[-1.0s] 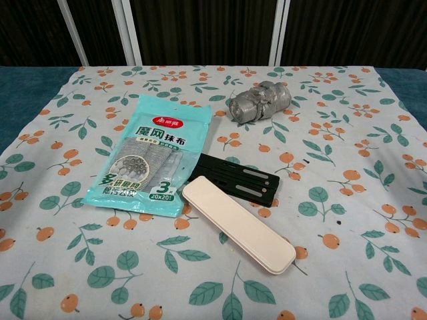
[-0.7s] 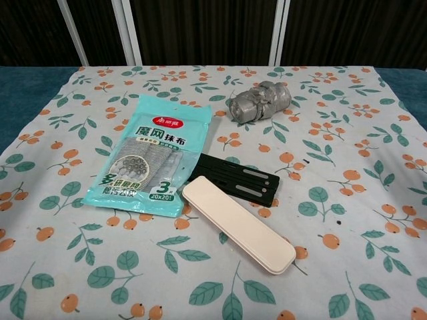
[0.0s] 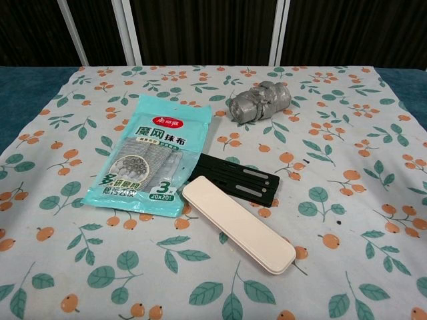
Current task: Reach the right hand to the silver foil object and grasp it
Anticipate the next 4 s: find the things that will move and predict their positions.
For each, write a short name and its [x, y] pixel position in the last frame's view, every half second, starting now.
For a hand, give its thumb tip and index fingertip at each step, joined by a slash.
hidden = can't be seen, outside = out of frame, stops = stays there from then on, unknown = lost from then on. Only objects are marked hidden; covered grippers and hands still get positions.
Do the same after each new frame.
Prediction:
silver foil-wrapped cylinder: [260, 102] [260, 102] [260, 102] [260, 102] [260, 102] [261, 103] [266, 109] [270, 109] [256, 71]
right robot hand: outside [414, 218]/[361, 127] [338, 175]/[285, 100] [289, 129]/[251, 70] [272, 115]/[245, 68] [260, 117]/[244, 79] [253, 120]/[248, 95] [259, 121]/[254, 95] [246, 84]/[245, 44]

